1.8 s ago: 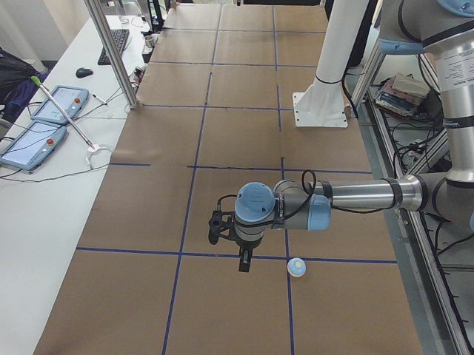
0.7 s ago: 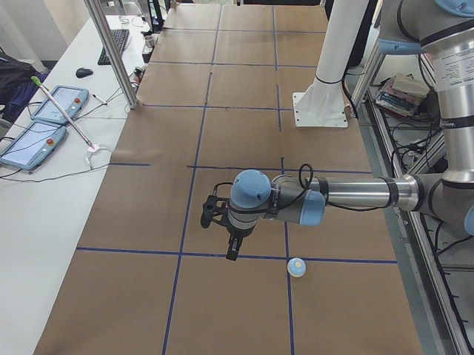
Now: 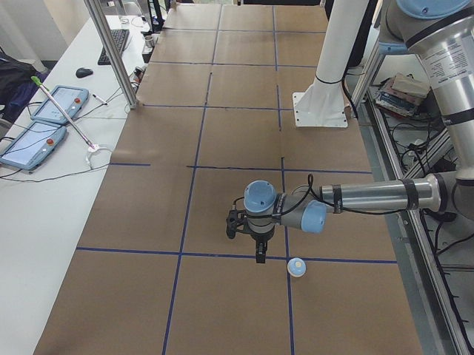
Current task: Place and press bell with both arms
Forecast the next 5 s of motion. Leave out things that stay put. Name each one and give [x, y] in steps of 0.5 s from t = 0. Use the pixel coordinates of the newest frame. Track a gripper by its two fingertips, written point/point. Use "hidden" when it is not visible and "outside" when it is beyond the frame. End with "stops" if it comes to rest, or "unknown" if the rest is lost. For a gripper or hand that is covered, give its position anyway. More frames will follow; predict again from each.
small blue and white bell: [296, 267] [296, 267] [296, 267] [296, 267] [296, 267] [296, 267] [293, 260] [281, 242] [257, 211] [233, 179] [219, 142]
robot's left gripper: [261, 259]/[263, 235] [282, 276]/[284, 252] [289, 271]/[291, 248] [293, 273]/[295, 251] [295, 276]/[297, 254] [297, 279]/[299, 257] [297, 277]/[299, 260] [283, 252]/[286, 236] [259, 222]/[262, 207] [231, 188]/[234, 175] [215, 144]/[217, 133]

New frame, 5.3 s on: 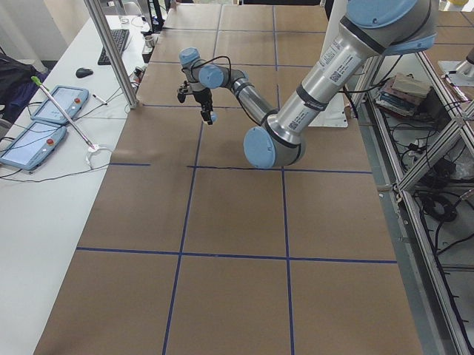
small blue and white bell: [210, 117] [214, 111] [217, 104] [218, 105] [220, 106] [220, 106] [220, 106] hidden hidden [220, 106] [220, 106]
robot's left gripper: [211, 125]/[212, 116] [212, 112]/[212, 104] [218, 111]/[218, 104] [221, 111]/[221, 104] [221, 110]/[221, 100] [212, 105]/[213, 94] [200, 120]/[203, 108] [200, 152]/[205, 137] [198, 183]/[204, 165] [202, 201]/[207, 180] [201, 215]/[207, 193]
robot's right gripper: [240, 8]/[239, 3] [239, 8]/[238, 3] [240, 8]/[239, 3] [240, 9]/[239, 3] [240, 9]/[239, 3] [240, 9]/[239, 3] [239, 8]/[237, 2] [235, 11]/[234, 5] [225, 18]/[223, 13] [217, 38]/[216, 32] [223, 63]/[222, 58]

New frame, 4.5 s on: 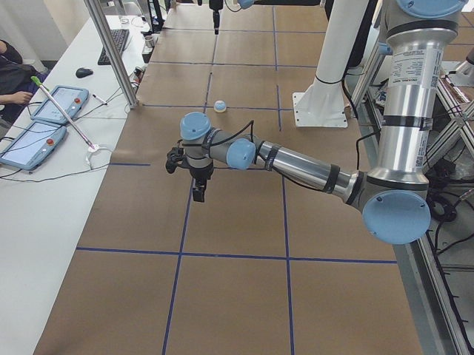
robot's left gripper: [202, 201]/[207, 180] [201, 215]/[207, 193] [200, 223]/[207, 200] [200, 223]/[207, 200] [201, 223]/[207, 200] [201, 223]/[207, 200] [201, 224]/[207, 201] [201, 225]/[207, 202] [205, 228]/[211, 205] [207, 236]/[213, 212] [221, 255]/[225, 229]
robot's right gripper: [217, 38]/[216, 32] [223, 63]/[222, 58] [225, 85]/[225, 83] [221, 101]/[221, 101] [222, 104]/[222, 104] [221, 105]/[221, 105] [217, 100]/[217, 100] [206, 88]/[206, 83] [199, 55]/[198, 47] [213, 23]/[210, 17] [230, 11]/[227, 5]

